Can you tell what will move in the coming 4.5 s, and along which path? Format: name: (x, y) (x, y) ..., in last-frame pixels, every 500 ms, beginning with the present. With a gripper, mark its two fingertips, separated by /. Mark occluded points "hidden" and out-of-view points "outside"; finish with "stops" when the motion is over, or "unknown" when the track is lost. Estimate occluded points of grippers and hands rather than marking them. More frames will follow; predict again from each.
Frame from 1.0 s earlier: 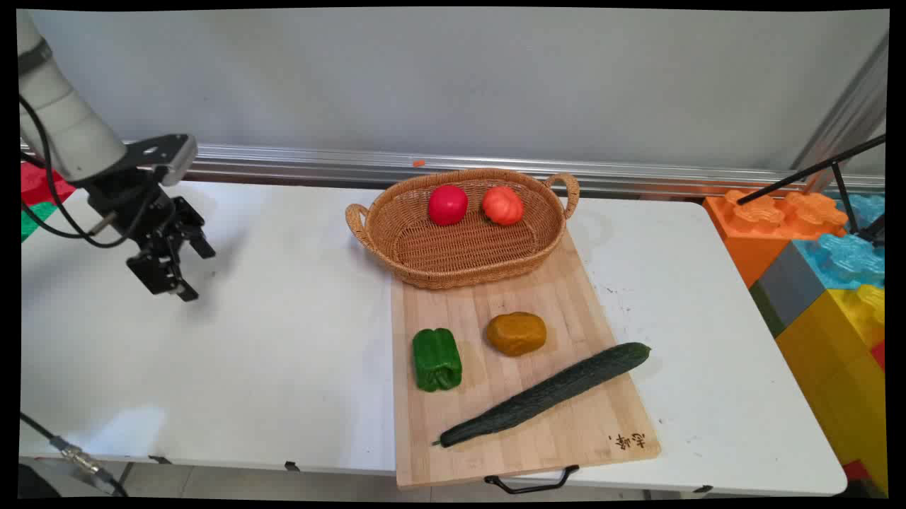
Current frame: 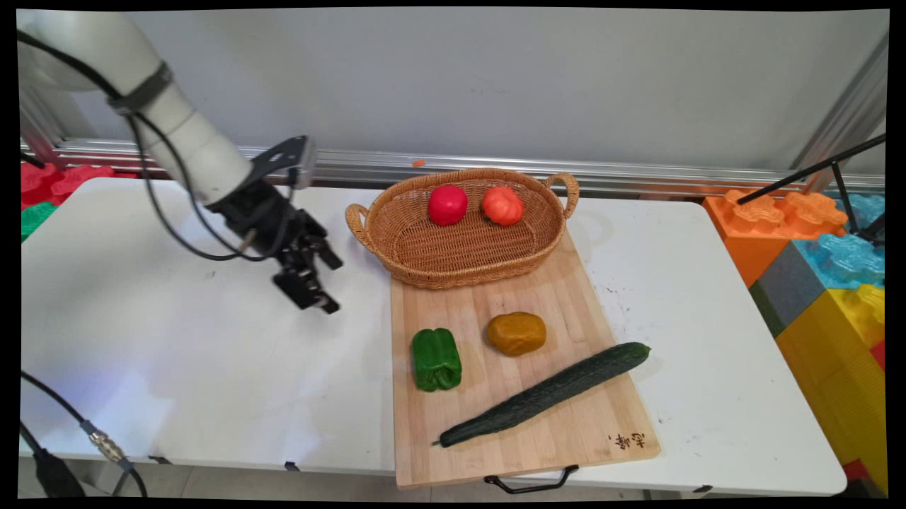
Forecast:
yellow-brown potato: (517, 334) (517, 334) (517, 334) (517, 334) (519, 332) (527, 318) (534, 291) (526, 269) (517, 247) (511, 232)
black robot gripper: (334, 310)/(338, 264) (403, 319)/(399, 274) (466, 332)/(454, 286) (506, 344)/(493, 300) (520, 349)/(507, 310) (531, 335)/(518, 301) (539, 307)/(526, 276) (532, 283)/(521, 254) (525, 258)/(515, 232) (521, 242)/(511, 218)

